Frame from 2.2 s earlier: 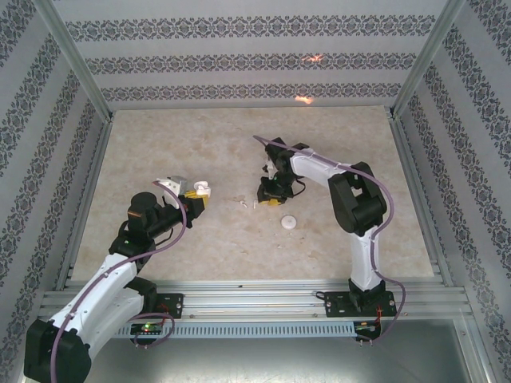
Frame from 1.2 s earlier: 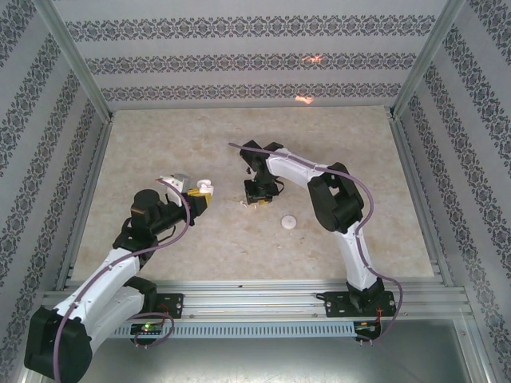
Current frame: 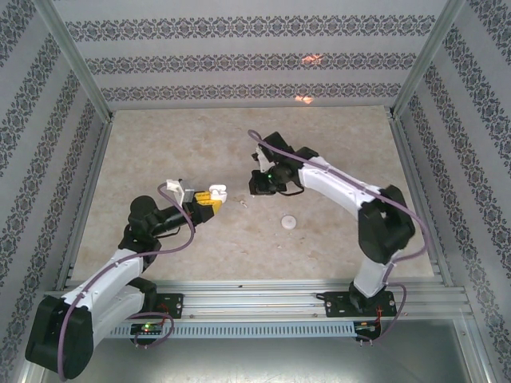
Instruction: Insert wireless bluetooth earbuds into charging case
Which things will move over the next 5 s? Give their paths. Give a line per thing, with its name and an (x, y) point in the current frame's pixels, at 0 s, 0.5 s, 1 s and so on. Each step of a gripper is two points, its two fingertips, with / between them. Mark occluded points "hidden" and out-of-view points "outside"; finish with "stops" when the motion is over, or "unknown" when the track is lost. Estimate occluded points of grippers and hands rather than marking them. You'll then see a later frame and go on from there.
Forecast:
white charging case: (218, 193) (215, 193) (211, 193) (206, 195) (199, 199) (196, 201) (195, 202) (198, 201) (201, 200) (203, 196) (206, 189)
white earbud: (253, 194) (257, 200) (260, 206) (263, 210) stops
robot's left gripper: (217, 196)/(219, 199) (218, 189)/(219, 192) (211, 194)/(213, 197) (206, 199)/(209, 202) (196, 204)/(199, 207) (195, 206)/(198, 210) (194, 207)/(197, 210) (194, 207)/(197, 211) (198, 208)/(200, 211) (205, 200)/(208, 203) (207, 191)/(210, 194)
robot's right gripper: (251, 191)/(253, 191) (247, 174)/(248, 174) (256, 202)/(256, 202) (255, 199)/(263, 199) (212, 193)/(221, 192) (202, 205)/(212, 204) (195, 209)/(203, 208) (199, 210)/(202, 209) (231, 215)/(232, 215) (234, 189)/(235, 189) (225, 172)/(225, 172)

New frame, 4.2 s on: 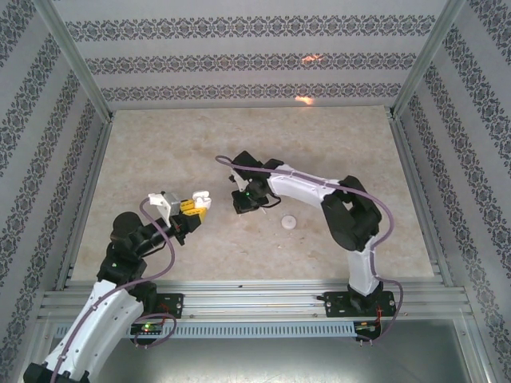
white charging case: (202, 199) (205, 193) (208, 186) (209, 182) (209, 181) (208, 179) (208, 178) stops
robot's left gripper: (201, 204)/(204, 207) (207, 195)/(210, 198) (208, 188)/(210, 191) (209, 186)/(211, 189) (210, 185)/(212, 188) (209, 183)/(211, 185) stops
robot's right gripper: (237, 210)/(239, 210) (233, 174)/(234, 173) (221, 174)/(222, 173) (218, 173)/(218, 172) (214, 171)/(215, 171) (214, 175)/(215, 174) (212, 174)/(213, 174) (213, 178)/(214, 177) (212, 179)/(215, 177) (214, 182)/(217, 179) (218, 185)/(223, 180)

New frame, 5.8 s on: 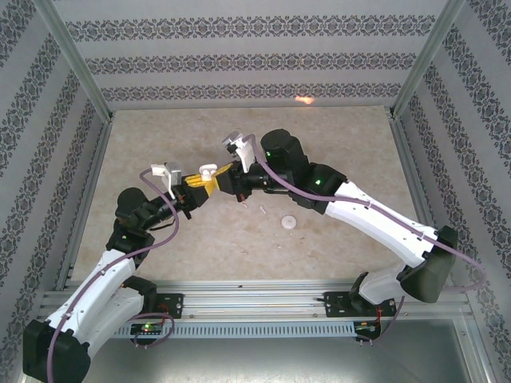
white charging case: (208, 173) (212, 175) (212, 175) (213, 174) (214, 173) (214, 171) (215, 169) (218, 169) (221, 170) stops
white earbud: (212, 173) (216, 174) (217, 174) (217, 173) (218, 172) (219, 170) (219, 168) (223, 168) stops
robot's left gripper: (210, 178)/(212, 181) (212, 179)/(214, 182) (213, 180)/(215, 182) (213, 179)/(215, 182) (214, 173)/(216, 175) (214, 174)/(217, 177) (215, 174)/(217, 176) (217, 173)/(219, 176) (221, 174)/(223, 177) stops
robot's right gripper: (212, 178)/(212, 177) (221, 171)/(222, 171) (224, 175)/(225, 174) (226, 174)/(226, 173) (217, 168)/(217, 168) (223, 167)/(223, 167) (225, 169)/(225, 168) (240, 165)/(244, 164) (229, 171)/(232, 170) stops

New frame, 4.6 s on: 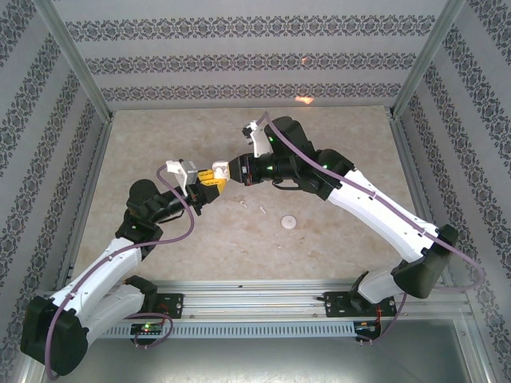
white charging case: (221, 171) (222, 171) (222, 172) (223, 173) (223, 174) (224, 176) (223, 175) (222, 174) (221, 175) (219, 178) (217, 180)
white earbud: (225, 170) (225, 170) (225, 170) (225, 171) hidden hidden hidden (233, 163) (255, 174) (269, 197) (272, 205)
robot's left gripper: (221, 175)/(224, 178) (222, 175)/(224, 178) (222, 175)/(224, 179) (223, 176)/(225, 180) (223, 178)/(226, 181) (223, 180)/(226, 183) (223, 179)/(225, 183) (222, 178)/(224, 181) (220, 179)/(223, 182) (217, 182)/(220, 185) (216, 185)/(219, 188)
robot's right gripper: (226, 170)/(229, 169) (224, 171)/(228, 171) (227, 169)/(233, 169) (224, 166)/(230, 165) (222, 169)/(230, 169) (222, 172)/(226, 172) (224, 171)/(227, 170) (231, 160)/(234, 160) (260, 171)/(263, 172) (268, 201)/(270, 202) (269, 199)/(276, 200)

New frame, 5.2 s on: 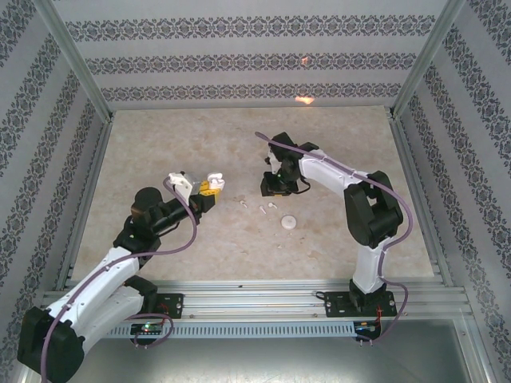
white earbud: (244, 203) (244, 204) (245, 204) (245, 204) (247, 207) (249, 200) (240, 170) (225, 169) stops
robot's right gripper: (264, 194)/(271, 194) (253, 203)/(261, 202) (237, 200)/(246, 198) (241, 203)/(246, 202) (243, 206)/(245, 205) (246, 197)/(248, 197) (238, 167)/(238, 167) (223, 165)/(224, 164) (220, 167)/(221, 166) (222, 168)/(223, 167) (223, 169)/(224, 168)

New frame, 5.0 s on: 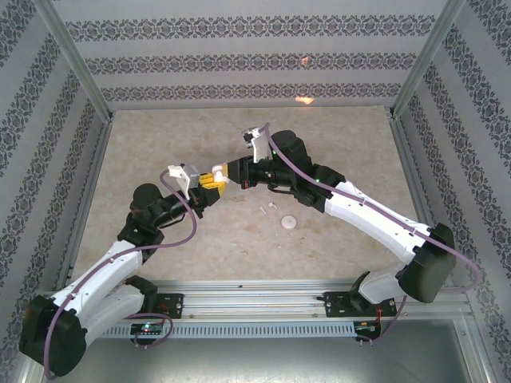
robot's right gripper: (223, 169)/(224, 168) (222, 169)/(223, 169) (219, 172)/(226, 171) (221, 174)/(231, 172) (226, 162)/(234, 161) (220, 168)/(228, 167) stops

